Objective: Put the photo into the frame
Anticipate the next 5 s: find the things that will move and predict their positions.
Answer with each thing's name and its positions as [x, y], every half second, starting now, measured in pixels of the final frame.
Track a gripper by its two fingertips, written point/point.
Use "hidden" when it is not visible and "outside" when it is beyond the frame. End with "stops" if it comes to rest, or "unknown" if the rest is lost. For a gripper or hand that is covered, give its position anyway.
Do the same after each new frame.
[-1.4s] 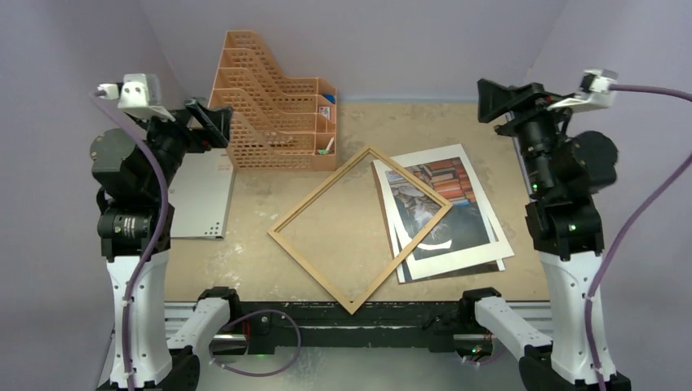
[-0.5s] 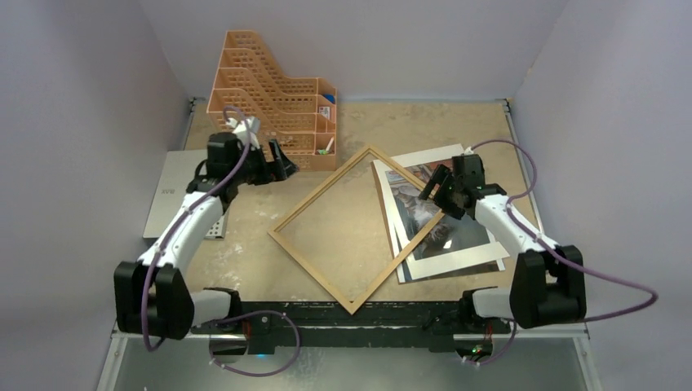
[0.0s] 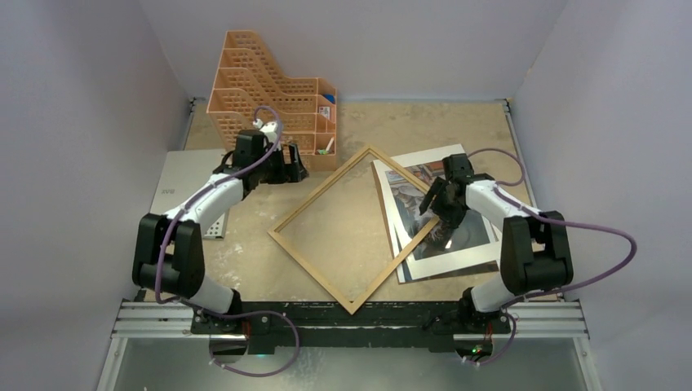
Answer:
wooden picture frame: [360, 224] [367, 219] [373, 214] stops
robot's left gripper: [284, 175]/[307, 174] [291, 185]/[311, 184] [285, 182]/[306, 180] [266, 167]/[289, 162] [289, 172]/[310, 169] [289, 187]/[310, 186] [249, 178]/[267, 169] [261, 172]/[280, 162] [260, 163]/[279, 154] [264, 170]/[285, 163] [319, 180]/[339, 183]
robot's right gripper: [423, 213]/[441, 224] [434, 212]/[436, 214] [441, 184]/[444, 185] [434, 169]/[452, 177] [443, 160]/[463, 169] [460, 170]/[477, 183] [443, 161]/[457, 172] [436, 171]/[453, 181] [438, 183]/[450, 188] [470, 176]/[489, 188] [479, 189]/[498, 201]

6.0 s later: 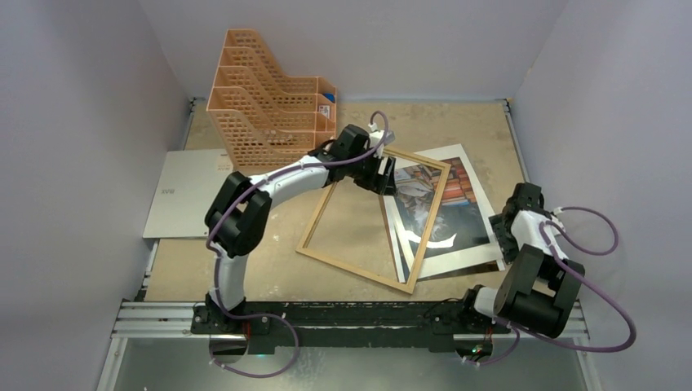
white mat border: [440, 210] [440, 207] [439, 205] [433, 202] [430, 199] [428, 196] stops
clear plastic sheet: [440, 210] [440, 207] [439, 205] [433, 202] [430, 199] [428, 196] stops
robot's left gripper: [380, 186]/[396, 193] [410, 184]/[425, 192] [418, 199]/[433, 206] [409, 197]/[426, 204] [394, 191]/[411, 197] [384, 183]/[400, 187] [379, 179]/[394, 182] stops
robot's right gripper: [498, 233]/[508, 260] [504, 231]/[513, 257] [502, 219]/[512, 243] [494, 211]/[503, 233] [489, 211]/[495, 224] [480, 199]/[486, 211] [491, 194]/[500, 208] [495, 198]/[507, 214] [496, 197]/[508, 214] [497, 197]/[507, 209] [487, 200]/[496, 212]

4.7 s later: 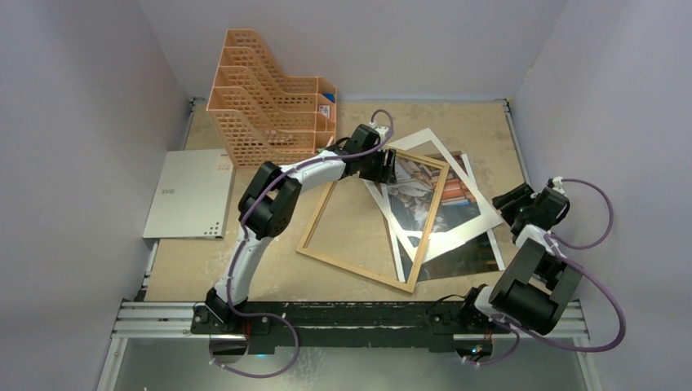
wooden picture frame: [377, 212] [377, 212] [377, 212] [378, 212] [380, 212] [381, 212] [384, 213] [387, 211] [390, 210] stops
clear plastic sheet: [426, 193] [426, 193] [426, 193] [438, 187] [463, 168] [487, 140] [500, 118] [488, 117] [477, 117] stops
robot's left gripper: [380, 180]/[395, 183] [380, 180]/[395, 183] [379, 180]/[394, 182] [352, 183]/[375, 187] [323, 168]/[348, 171] [319, 185]/[337, 187] [329, 193]/[335, 193] [332, 197]/[337, 197] [335, 196]/[340, 195] [342, 182]/[343, 182] [331, 197]/[344, 196]
robot's right gripper: [494, 198]/[504, 210] [480, 207]/[489, 219] [476, 210]/[477, 213] [507, 188]/[507, 188] [533, 147]/[533, 147] [544, 104]/[544, 104] [549, 68]/[549, 68] [517, 81]/[517, 81] [499, 81]/[499, 81] stops

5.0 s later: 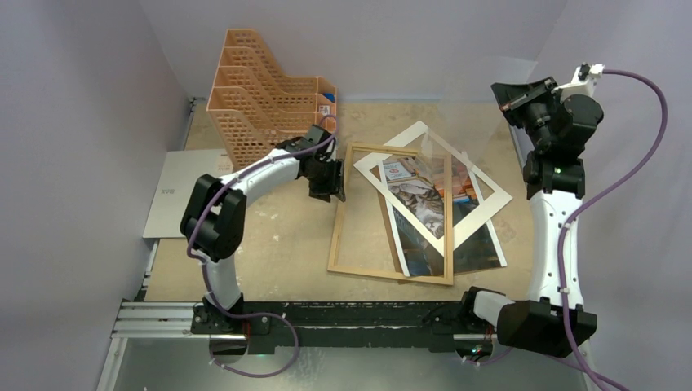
wooden picture frame: [395, 212] [395, 212] [396, 211] [398, 207] [389, 202] [380, 203] [387, 206] [396, 205] stops
clear plastic sheet: [476, 120] [472, 128] [471, 129] [471, 129] [471, 129] [470, 128] [469, 127] [470, 122] [470, 113] [469, 106] [468, 105]
robot's left gripper: [331, 200]/[344, 199] [333, 210]/[343, 212] [337, 209]/[342, 210] [342, 197]/[348, 197] [331, 185]/[337, 186] [320, 193]/[325, 194] [332, 195]/[337, 195] [340, 202]/[345, 201] [327, 203]/[346, 201] [345, 142]/[365, 123] [386, 148]/[389, 116]
robot's right gripper: [497, 84]/[497, 84] [493, 92]/[493, 92] [493, 94]/[493, 94] [493, 94]/[493, 94] [493, 94]/[493, 94] [493, 93]/[493, 93] [493, 96]/[493, 96] [497, 87]/[497, 87] [494, 78]/[494, 78] [486, 69]/[486, 69] [491, 69]/[491, 69]

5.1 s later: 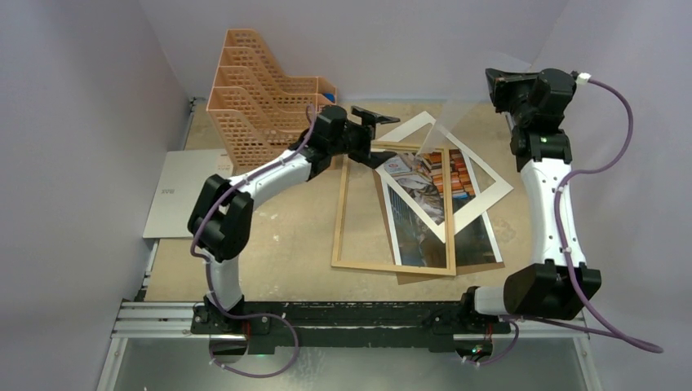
clear plastic sheet: [468, 105] [465, 109] [462, 113] [457, 117] [449, 117] [445, 103] [436, 100] [422, 107] [413, 104] [405, 97] [401, 94]
robot's left gripper: [394, 152]/[397, 120] [402, 170]/[404, 137] [413, 159]/[413, 129] [409, 146]/[408, 131] [399, 130]/[398, 128] [391, 91]/[390, 89] [365, 76]/[366, 75] [360, 94]/[361, 95] [354, 80]/[354, 81] [346, 68]/[347, 69] [335, 51]/[336, 52]
robot's right gripper: [490, 70]/[490, 70] [489, 79]/[489, 79] [488, 81]/[488, 81] [492, 84]/[492, 84] [491, 86]/[491, 87] [501, 77]/[500, 109] [501, 63]/[520, 87] [428, 83]/[442, 90] [425, 84]/[433, 85] [436, 89]/[439, 83] [450, 90]/[447, 87]

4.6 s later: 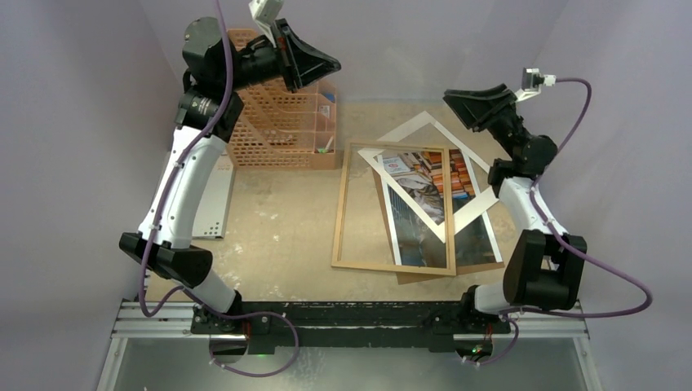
clear plastic sheet: [402, 95] [400, 94] [398, 93] [396, 93] [395, 102] [390, 142] [387, 174] [388, 189] [388, 203] stops
robot's left gripper: [338, 61]/[339, 62] [337, 53]/[338, 54] [337, 62]/[337, 63] [336, 62]/[337, 63] [337, 60]/[337, 62] [312, 97]/[333, 97] [314, 160]/[335, 153] [321, 182]/[342, 177] [317, 194]/[337, 191] [319, 195]/[337, 192] [323, 195]/[336, 193]
robot's right gripper: [447, 95]/[447, 91] [448, 88]/[447, 83] [437, 67]/[439, 64] [437, 72]/[432, 69] [436, 76]/[436, 76] [437, 120]/[437, 120] [426, 165]/[426, 165] [425, 174]/[425, 174] [423, 200]/[423, 200] stops

